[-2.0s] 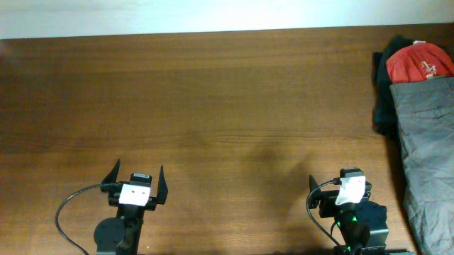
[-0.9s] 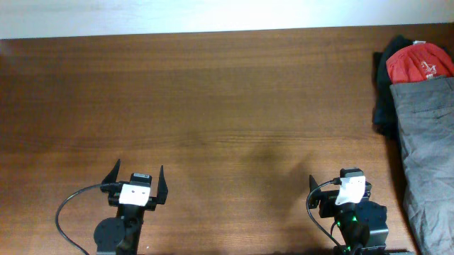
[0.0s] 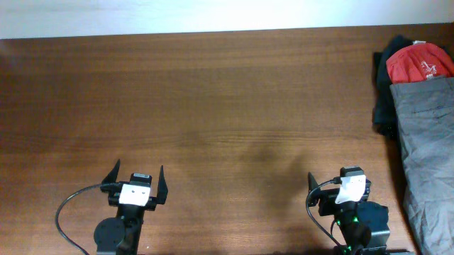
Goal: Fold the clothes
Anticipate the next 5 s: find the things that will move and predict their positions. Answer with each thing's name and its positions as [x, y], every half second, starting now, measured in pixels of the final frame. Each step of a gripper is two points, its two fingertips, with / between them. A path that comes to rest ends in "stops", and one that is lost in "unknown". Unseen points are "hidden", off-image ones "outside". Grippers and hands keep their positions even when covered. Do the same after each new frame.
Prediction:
gray shorts: [436, 164] [436, 164] [436, 164] [436, 164] [436, 164] [436, 164] [438, 164] [438, 164] [438, 164] [439, 161] [403, 144]
robot's right gripper: [310, 175]/[345, 170] [282, 185]/[310, 157] [293, 164]/[327, 133] [343, 81]/[387, 75] [387, 84]/[428, 86] [391, 101]/[424, 95] [390, 99]/[422, 92] [397, 99]/[422, 94] [407, 97]/[410, 97] [422, 89]/[422, 89] [358, 64]/[358, 64]

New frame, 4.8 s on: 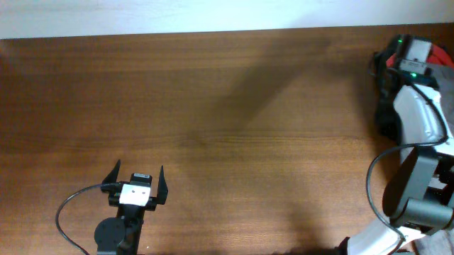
gray shorts: [438, 156] [351, 127] [233, 133] stops
robot's left gripper: [121, 161]/[160, 167] [121, 161]/[160, 167] [121, 161]/[160, 167] [121, 161]/[160, 167] [121, 161]/[160, 167] [133, 151]/[173, 164] [137, 132]/[179, 157] [125, 109]/[163, 108] [119, 125]/[149, 115] [137, 136]/[161, 128] [137, 136]/[161, 129]
robot's right gripper: [405, 77]/[405, 77] [281, 67]/[281, 67] [164, 129]/[164, 129] [171, 114]/[194, 103] [287, 63]/[329, 63] [297, 98]/[335, 101] [295, 96]/[333, 100] [295, 96]/[332, 100] [294, 98]/[331, 101] [293, 100]/[330, 104] [299, 102]/[335, 107]

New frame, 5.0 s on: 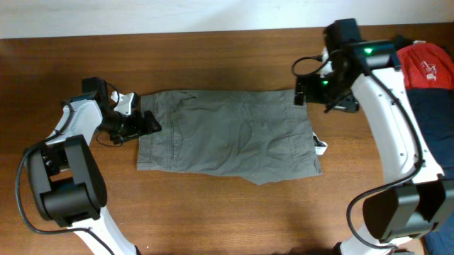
gray shorts: [230, 135] [232, 135] [235, 135] [226, 135] [219, 135] [219, 135] [219, 135] [220, 135] [228, 135] [224, 137] [189, 137]
robot's left gripper: [137, 136]/[161, 129] [147, 133]/[159, 129] [155, 134]/[155, 134] [147, 136]/[147, 136] [119, 138]/[147, 127] [122, 135]/[148, 126] [124, 133]/[147, 124] [128, 132]/[149, 122] [147, 130]/[156, 125] [158, 133]/[158, 133] [107, 122]/[108, 122]
robot's right gripper: [299, 102]/[335, 107] [306, 118]/[340, 122] [302, 132]/[333, 138] [301, 131]/[332, 137] [299, 129]/[329, 136] stops

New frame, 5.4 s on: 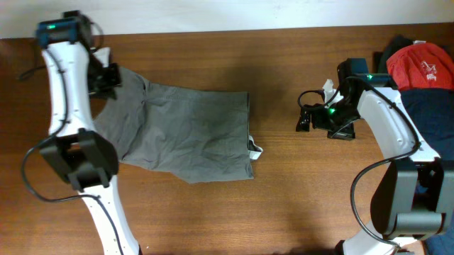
gray shorts: [177, 131] [204, 134] [201, 124] [212, 126] [221, 128] [229, 130] [238, 132] [248, 138] [253, 141] stops
robot's left gripper: [118, 98]/[118, 97] [162, 93]/[163, 93] [156, 82]/[157, 82] [184, 84]/[185, 84] [213, 93]/[214, 93] [215, 91]/[216, 91] [218, 91]/[218, 91] [236, 91]/[239, 91] [233, 90]/[243, 91] [154, 72]/[192, 69] [135, 75]/[174, 69]
robot's right gripper: [297, 130]/[327, 136] [296, 129]/[325, 135] [266, 137]/[288, 139] [257, 136]/[280, 139] [256, 132]/[281, 136] [260, 131]/[287, 137] [296, 118]/[324, 131] [301, 116]/[329, 127] [312, 120]/[339, 135] [292, 132]/[321, 143] [261, 159]/[286, 169]

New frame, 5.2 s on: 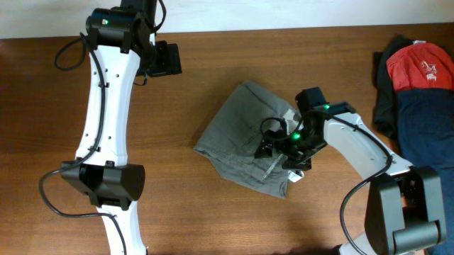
gray shorts: [253, 141] [253, 140] [250, 136] [247, 133] [247, 132] [246, 131] [254, 130] [278, 134] [297, 138] [304, 141] [304, 141]
robot's left gripper: [135, 75]/[174, 69] [135, 77]/[173, 71] [135, 77]/[173, 71] [135, 78]/[173, 71] [135, 78]/[173, 72] [134, 79]/[173, 73] [133, 79]/[172, 73] [132, 79]/[171, 74] [132, 79]/[171, 74] [132, 82]/[171, 77] [140, 96]/[176, 92]
robot's right gripper: [255, 157]/[282, 167] [255, 155]/[282, 165] [254, 150]/[278, 159] [265, 144]/[277, 149] [266, 142]/[274, 146] [268, 133]/[269, 134] [277, 120]/[277, 120] [301, 123]/[301, 123] [326, 130]/[336, 130] [340, 127]/[377, 132] [365, 141]/[365, 141]

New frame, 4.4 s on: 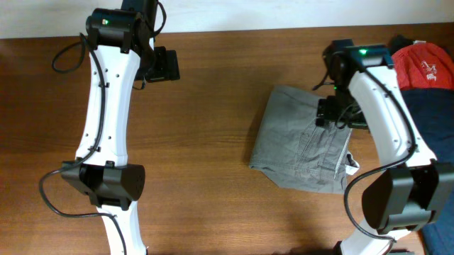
gray shorts: [304, 141] [304, 141] [304, 141] [304, 141] [270, 132] [263, 132] [256, 132] [248, 132] [248, 132] [244, 130] [198, 110]
robot's left gripper: [132, 82]/[171, 76] [140, 95]/[176, 91] [140, 95]/[176, 92] [140, 95]/[176, 92] [140, 95]/[176, 91] [158, 90]/[190, 91] [220, 89]/[220, 89] [238, 116]/[238, 116] [244, 119]/[244, 119] [215, 102]/[215, 102] [164, 94]/[164, 94]
robot's right gripper: [330, 128]/[370, 132] [369, 135]/[369, 135] [349, 149]/[349, 149] [342, 153]/[342, 153] [300, 145]/[300, 145] [284, 119]/[308, 124] [334, 100]/[368, 116] [341, 101]/[374, 117] stops

